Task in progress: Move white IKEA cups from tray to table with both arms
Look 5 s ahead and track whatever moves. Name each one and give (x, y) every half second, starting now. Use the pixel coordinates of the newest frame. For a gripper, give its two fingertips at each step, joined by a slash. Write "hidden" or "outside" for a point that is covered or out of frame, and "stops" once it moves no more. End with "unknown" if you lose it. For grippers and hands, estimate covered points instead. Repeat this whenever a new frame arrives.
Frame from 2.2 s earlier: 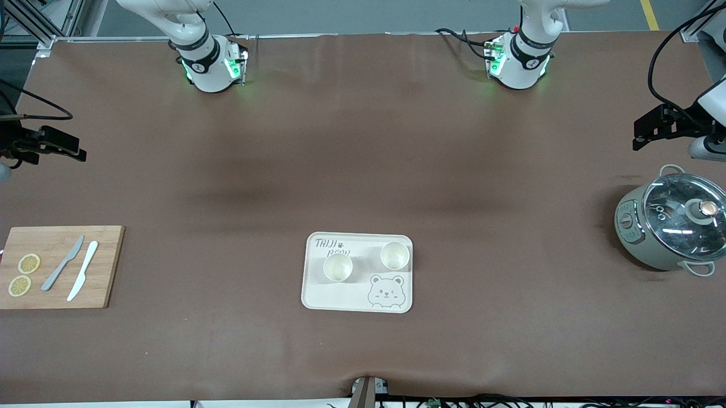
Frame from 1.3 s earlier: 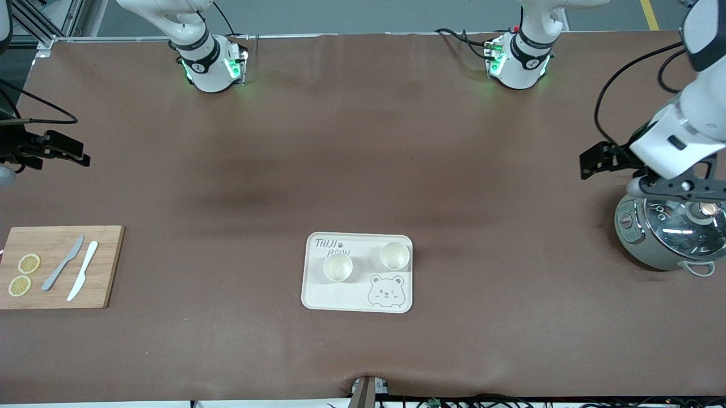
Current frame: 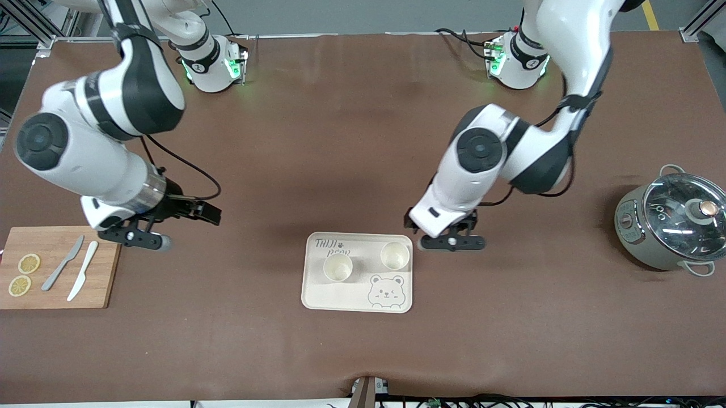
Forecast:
white cup: (395, 255) (395, 255) (395, 255) (395, 255) (395, 255) hidden hidden hidden hidden (510, 207) (515, 199)
robot's left gripper: (414, 231)/(450, 232) (401, 245)/(435, 247) (400, 254)/(433, 257) (400, 255)/(431, 258) (397, 252)/(428, 255) (404, 255)/(419, 255) (411, 256)/(412, 256) (437, 247)/(438, 246) (474, 233)/(476, 233) (521, 211)/(522, 211) (537, 198)/(538, 198)
robot's right gripper: (183, 215)/(219, 222) (236, 231)/(269, 241) (265, 248)/(296, 258) (284, 253)/(314, 262) (298, 256)/(327, 264) (306, 257)/(335, 264) (309, 259)/(338, 266) (311, 259)/(340, 266) (312, 259)/(340, 266) (312, 260)/(341, 266) (320, 263)/(334, 266)

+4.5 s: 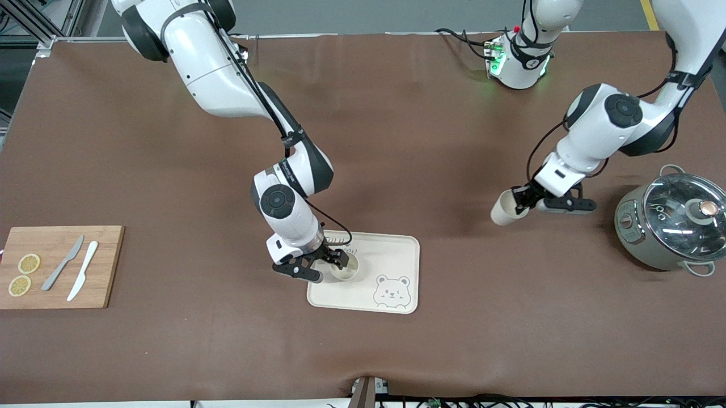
white cup: (344, 265) (340, 265) (337, 264) (336, 264) (335, 263) (323, 262) (284, 259) (238, 257) (204, 257) (179, 259) (170, 261)
white cup: (509, 207) (515, 199) (521, 191) (527, 189) (527, 193) (525, 198) (525, 202) (524, 206) (525, 209) (530, 212) (529, 214)
robot's left gripper: (518, 212)/(520, 212) (537, 198)/(539, 199) (531, 193)/(532, 193) (536, 193)/(537, 194) (536, 196)/(537, 196) (533, 203)/(534, 203) (531, 208)/(532, 208) (532, 211)/(533, 211) (532, 214)/(533, 214) (537, 218)/(538, 218) (533, 219)/(544, 220)
robot's right gripper: (312, 260)/(341, 266) (320, 263)/(335, 266) (325, 264)/(330, 265) (328, 265)/(329, 266) (328, 266)/(330, 266) (322, 261)/(323, 261) (272, 256)/(274, 257) (225, 257)/(227, 257) (191, 259)/(193, 258) (166, 265)/(168, 264) (159, 268)/(160, 267)

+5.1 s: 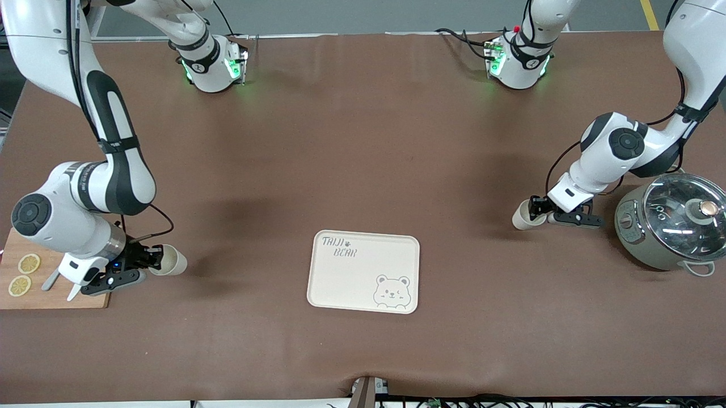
robot's left gripper: (532, 218)/(548, 220) (528, 216)/(559, 219) (542, 211)/(576, 211) (569, 211)/(607, 211) (569, 216)/(610, 215) (575, 217)/(617, 216) (599, 194)/(644, 193) (608, 157)/(658, 159) (614, 138)/(666, 142) (614, 136)/(665, 143) (609, 143)/(659, 145)
robot's right gripper: (156, 267)/(158, 267) (157, 268)/(159, 267) (159, 270)/(161, 270) (163, 272)/(164, 271) (166, 273)/(167, 272) (164, 274)/(169, 273) (150, 277)/(177, 270) (131, 270)/(164, 260) (111, 257)/(146, 246) (76, 223)/(116, 215) (25, 200)/(74, 198)

